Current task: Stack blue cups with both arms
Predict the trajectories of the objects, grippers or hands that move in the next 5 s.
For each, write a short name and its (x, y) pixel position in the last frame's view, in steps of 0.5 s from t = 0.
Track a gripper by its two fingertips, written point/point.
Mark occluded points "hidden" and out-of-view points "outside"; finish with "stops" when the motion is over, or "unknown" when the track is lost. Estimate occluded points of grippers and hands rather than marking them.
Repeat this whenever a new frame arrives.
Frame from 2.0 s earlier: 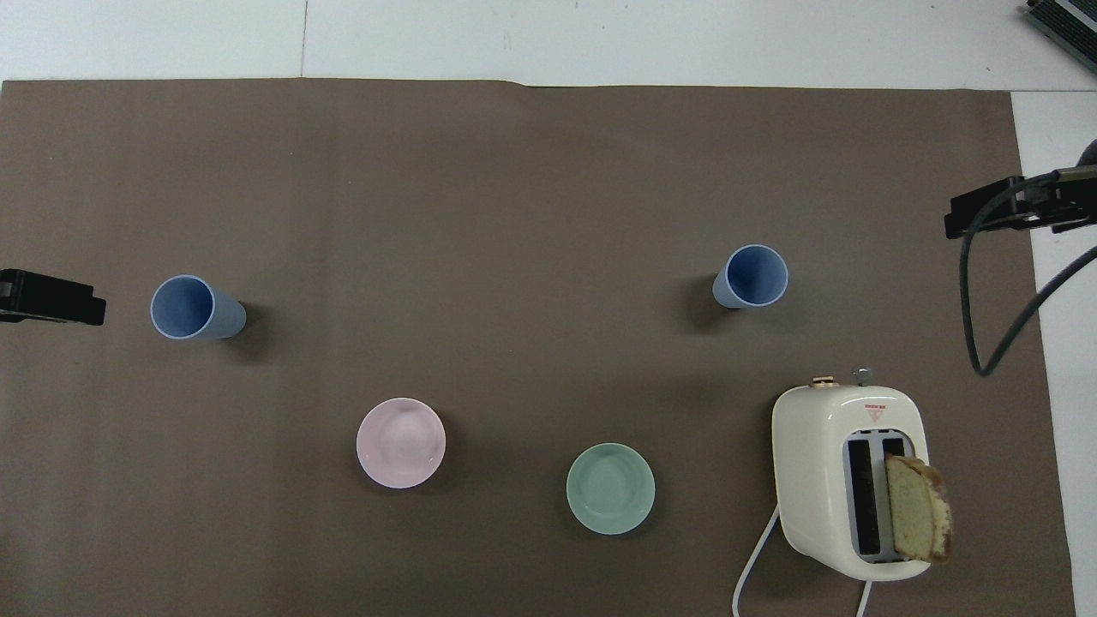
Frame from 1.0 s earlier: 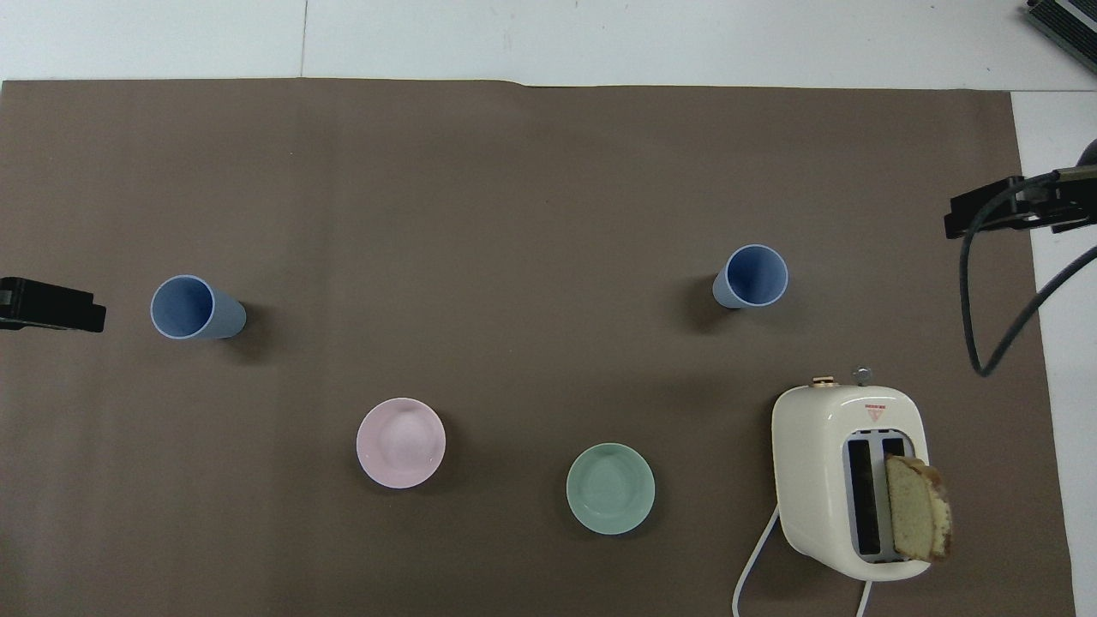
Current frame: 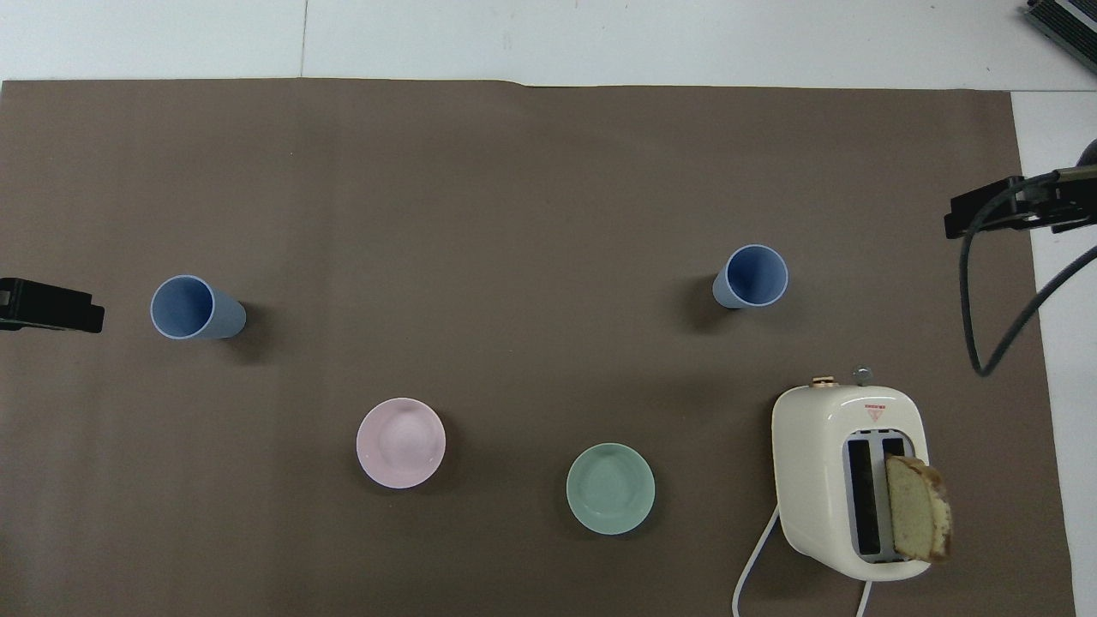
blue cup: (195, 310) (195, 310) (195, 310) (195, 310) (195, 310) (198, 310) (169, 253) (309, 242) (456, 261) (514, 290) (521, 305)
robot's left gripper: (86, 317)/outside (29, 291)/outside (121, 284)/(46, 305) (178, 303)/(114, 326) (176, 315)/(136, 330) (152, 304)/(149, 305) (111, 255)/(107, 257) (266, 253)/(263, 254) (434, 270)/(431, 271) (488, 301)/(485, 302) (494, 314)/(491, 316)

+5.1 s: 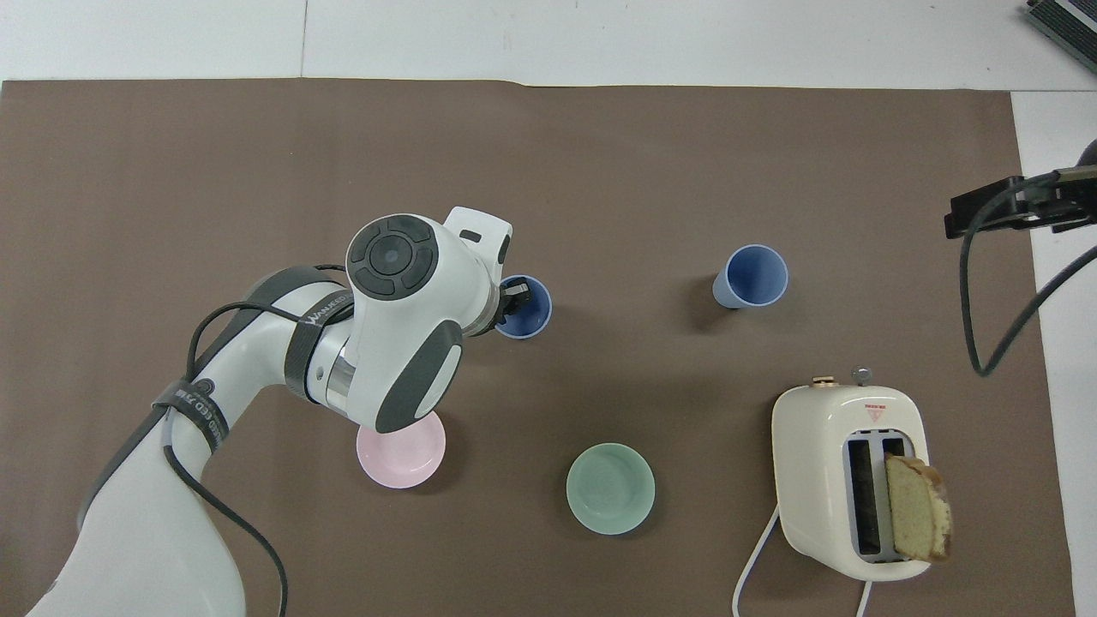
blue cup: (749, 278) (749, 278) (749, 278) (749, 278) (749, 278) (749, 278) (749, 278) (749, 276) (740, 262) (621, 250) (560, 263)
robot's left gripper: (496, 313)/(489, 317) (490, 284)/(434, 308) (372, 253)/(301, 276) (288, 278)/(207, 280) (193, 285)/(100, 284) (169, 288)/(73, 287) (126, 310)/(25, 309) (122, 322)/(19, 319) (110, 322)/(7, 320) stops
robot's right gripper: (1053, 220)/(954, 226) (1053, 220)/(953, 226) (997, 220)/(906, 227) (893, 243)/(818, 252) (837, 240)/(772, 249) (808, 256)/(747, 265) (790, 269)/(752, 276) (772, 266)/(769, 267) (742, 240)/(739, 240) (648, 250)/(644, 250) (598, 263)/(595, 264)

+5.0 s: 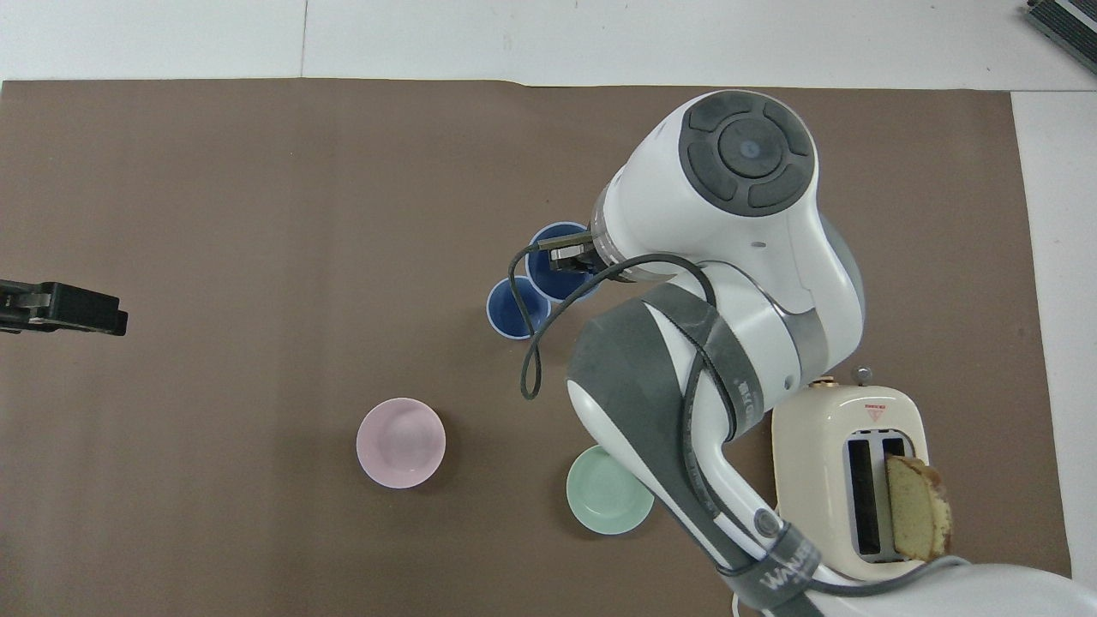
blue cup: (564, 262) (519, 274) (519, 277) (519, 285) (519, 286) (519, 289) (519, 295) (518, 302) stops
robot's right gripper: (601, 264)/(597, 264) (556, 273)/(552, 274) (554, 275)/(551, 275) (556, 283)/(553, 283) (556, 284)/(553, 285) (557, 292)/(554, 293) (554, 295)/(551, 296) (573, 289)/(531, 295) (614, 263)/(547, 271) (729, 203)/(655, 200) (868, 191)/(784, 189)

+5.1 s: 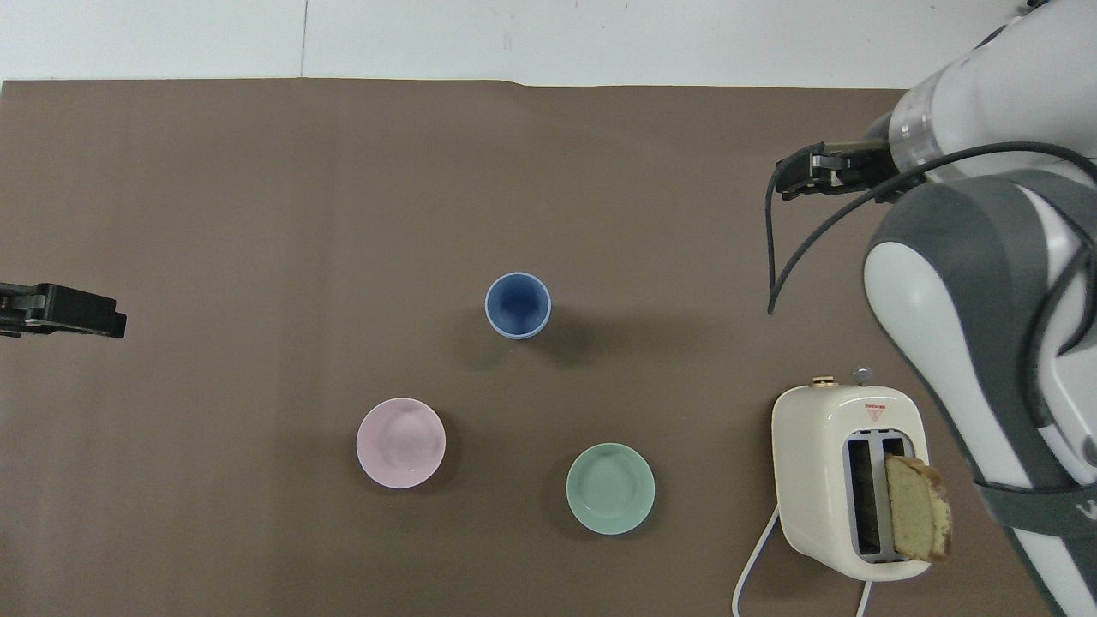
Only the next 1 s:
robot's right gripper: (902, 195)/(814, 193) (1008, 205)/(911, 203) (1055, 205)/(960, 201)

